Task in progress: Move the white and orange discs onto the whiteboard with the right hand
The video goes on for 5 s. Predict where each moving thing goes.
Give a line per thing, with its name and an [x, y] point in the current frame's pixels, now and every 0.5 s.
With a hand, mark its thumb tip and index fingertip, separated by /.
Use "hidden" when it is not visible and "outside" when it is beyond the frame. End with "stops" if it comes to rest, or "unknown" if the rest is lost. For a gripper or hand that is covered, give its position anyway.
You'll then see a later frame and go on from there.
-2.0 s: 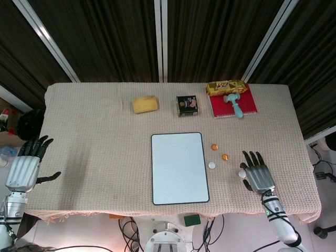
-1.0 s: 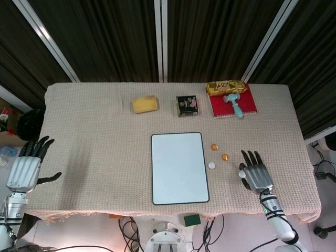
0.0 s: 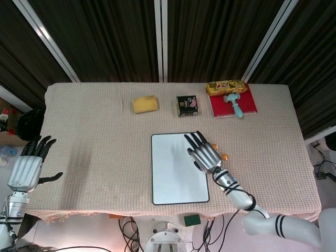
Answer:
white disc: [194, 158] [180, 158] [177, 157] stops
white disc: hidden [212, 165] hidden [212, 165] [211, 164] [209, 163] [196, 158] [189, 157] [185, 157] stops
right robot hand: [194, 162]/[190, 153] [182, 162]/[172, 148] [204, 167]/[194, 150] [218, 171]/[211, 157] [215, 169]/[210, 159] [210, 166]/[206, 157] [196, 161]/[192, 153] [189, 161]/[184, 152] [186, 160]/[180, 152] [185, 160]/[178, 151] [194, 160]/[185, 147]

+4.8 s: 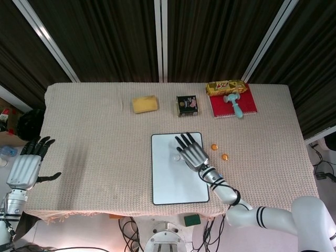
orange disc: [225, 157] hidden [225, 157] [225, 157] [221, 158] [192, 167] hidden [177, 169] stops
right robot hand: [186, 161]/[178, 150] [206, 160]/[196, 142] [235, 165]/[230, 151] [228, 163]/[224, 153] [221, 162]/[217, 154] [193, 170]/[187, 161] [180, 174]/[168, 162] [197, 163]/[186, 145] [214, 154]/[208, 139] [217, 152]/[213, 141] [215, 152]/[211, 142]

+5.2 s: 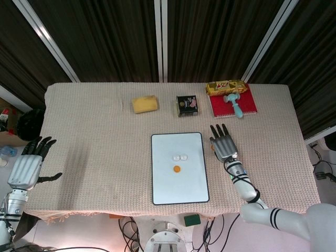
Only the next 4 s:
orange disc: [214, 147] [207, 149] [190, 171] hidden hidden hidden hidden hidden [183, 168]
right robot hand: [215, 152]/[211, 142] [208, 152]/[204, 143] [192, 174]/[184, 165] [189, 172]/[182, 163] [186, 172]/[178, 163] [184, 172]/[177, 163] [185, 172]/[177, 162] [193, 169]/[182, 154] [204, 165]/[192, 141]

